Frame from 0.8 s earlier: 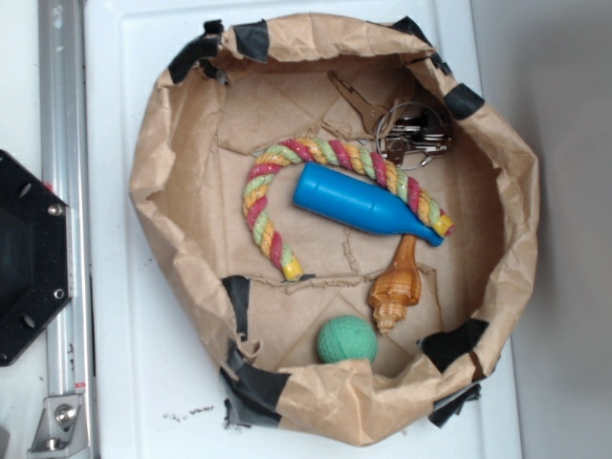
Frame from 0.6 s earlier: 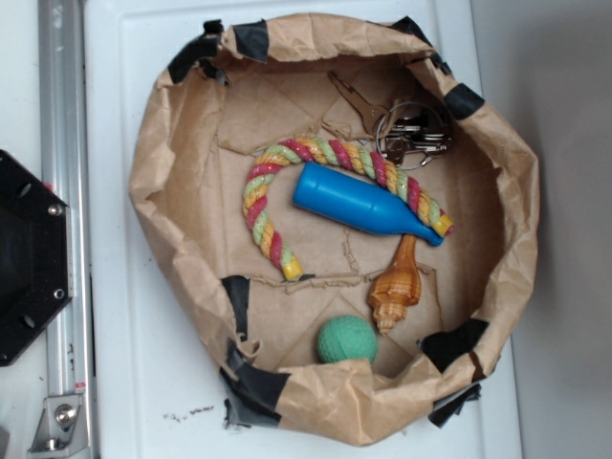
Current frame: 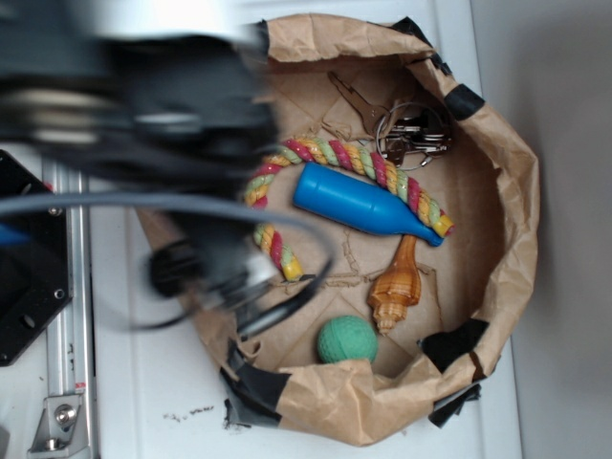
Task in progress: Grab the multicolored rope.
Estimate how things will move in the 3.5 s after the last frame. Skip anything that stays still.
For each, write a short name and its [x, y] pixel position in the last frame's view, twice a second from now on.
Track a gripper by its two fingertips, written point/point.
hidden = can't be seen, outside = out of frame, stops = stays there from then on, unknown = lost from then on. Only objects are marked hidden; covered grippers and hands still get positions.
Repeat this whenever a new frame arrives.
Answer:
multicolored rope: [333, 187] [333, 187] [333, 187] [334, 185] [351, 174] [352, 176] [340, 188] [330, 198]
blue plastic bottle: [360, 204] [360, 204] [360, 204] [365, 202] [393, 182] [398, 178] [386, 189] [377, 197]
green ball: [347, 343] [347, 343] [347, 343] [347, 342] [338, 324] [335, 313] [338, 309] [339, 306]
robot's right gripper: [159, 157]/[213, 271] [272, 165]/[333, 236] [262, 172]/[319, 238] [251, 155]/[309, 215] [271, 125]/[332, 176] [301, 143]/[335, 175] [310, 155]/[333, 179] [271, 211]/[288, 240]

